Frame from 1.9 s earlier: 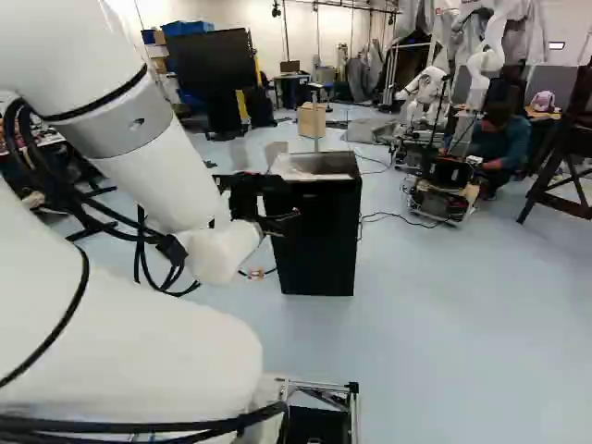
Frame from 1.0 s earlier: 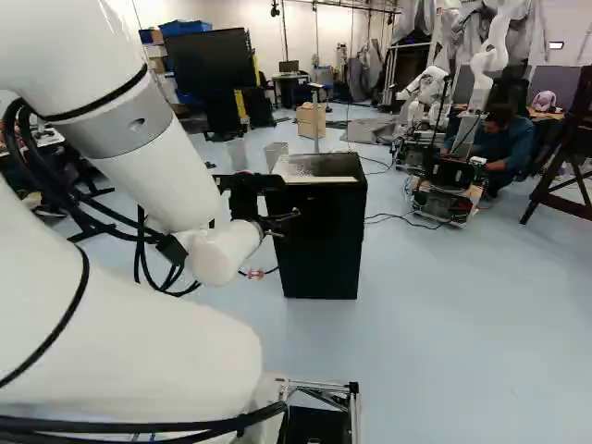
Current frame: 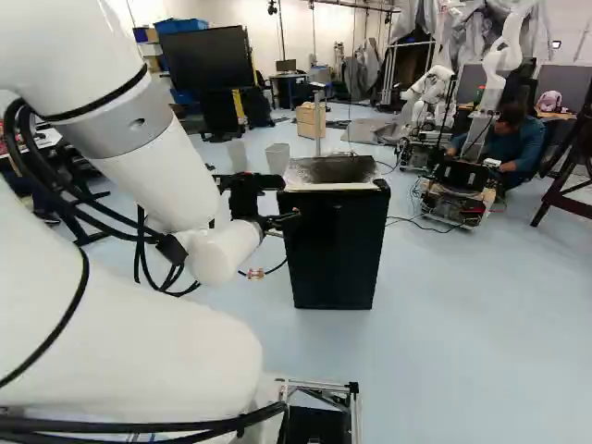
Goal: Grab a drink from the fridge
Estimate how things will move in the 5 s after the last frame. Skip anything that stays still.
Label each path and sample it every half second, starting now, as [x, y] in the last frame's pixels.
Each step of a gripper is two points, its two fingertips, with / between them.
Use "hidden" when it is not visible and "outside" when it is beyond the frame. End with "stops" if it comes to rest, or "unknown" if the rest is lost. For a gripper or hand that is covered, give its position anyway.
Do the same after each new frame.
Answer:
black mini fridge door: [333, 253] [342, 257] stops
gripper: [299, 212]/[253, 203] [299, 212]/[253, 203] [298, 210]/[253, 201] [297, 210]/[253, 201] [295, 213]/[254, 202] [295, 214]/[257, 202] [295, 214]/[260, 202] [296, 214]/[266, 201] [296, 215]/[271, 200] stops

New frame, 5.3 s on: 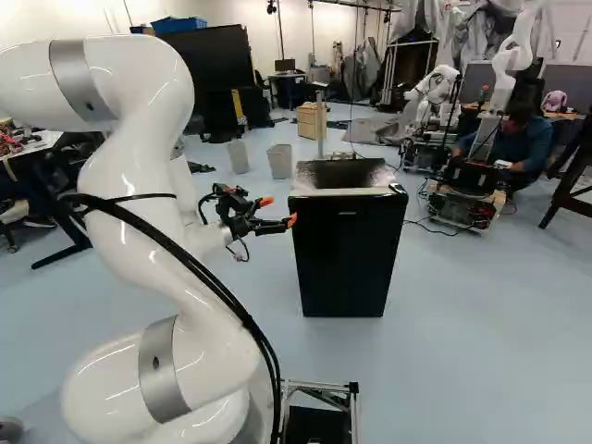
gripper: [296, 216]/[274, 199] [298, 215]/[275, 198] [301, 216]/[279, 198] [305, 216]/[284, 199] [309, 216]/[289, 198] [310, 216]/[290, 198] [310, 216]/[291, 197] [311, 218]/[292, 198] [313, 221]/[294, 202] [315, 228]/[298, 206] [319, 235]/[302, 211]

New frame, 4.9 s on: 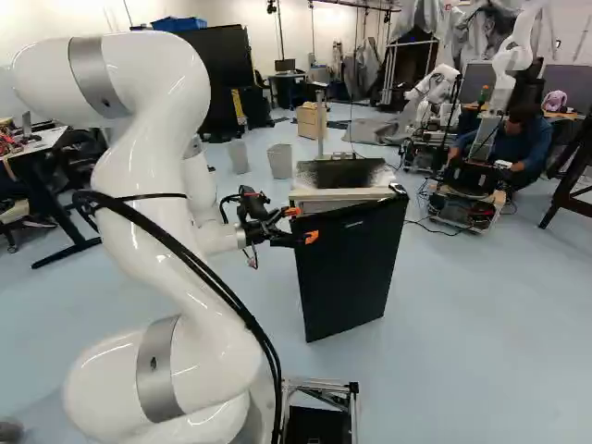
black mini fridge door: [347, 269] [349, 272] [349, 274] [354, 281] [360, 287] [367, 293] [377, 297] [388, 301] [403, 305] [417, 307] [424, 307]
gripper: [318, 233]/[301, 210] [322, 241]/[306, 217] [327, 251]/[310, 221] [334, 263]/[320, 231] [341, 276]/[332, 240] [352, 292]/[348, 250] [364, 305]/[367, 259] [380, 310]/[391, 264] [399, 313]/[418, 268] [420, 316]/[447, 271] [433, 313]/[457, 269]

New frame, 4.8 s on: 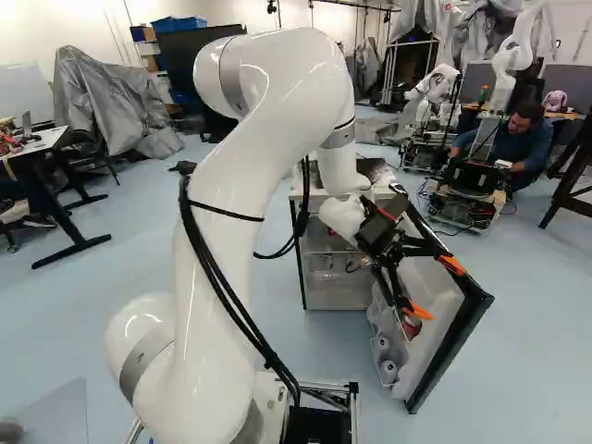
gripper: [433, 317]/[464, 273] [432, 307]/[447, 263] [432, 297]/[430, 253] [428, 285]/[412, 242] [414, 261]/[388, 227] [397, 251]/[370, 224] [382, 243]/[353, 222] [370, 240]/[340, 224] [358, 237]/[328, 226] [352, 236]/[320, 228] [352, 237]/[319, 230]

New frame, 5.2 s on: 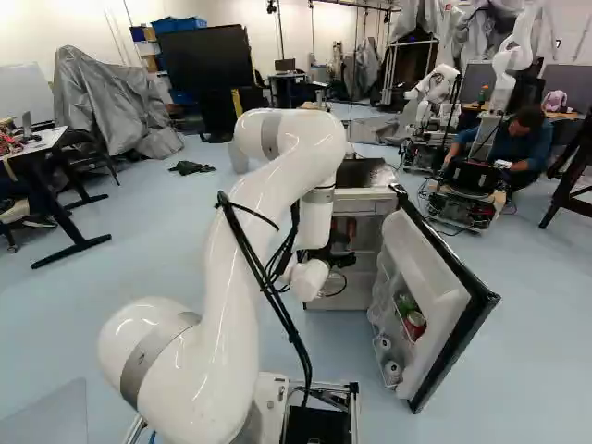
gripper: [352, 238]/[319, 230] [356, 236]/[324, 230] [357, 233]/[326, 227] [357, 231]/[327, 225] [356, 229]/[327, 225] [355, 228]/[327, 225] [355, 232]/[328, 228] [356, 232]/[329, 228] [359, 230]/[333, 227] [362, 228]/[337, 226] [362, 228]/[337, 225]

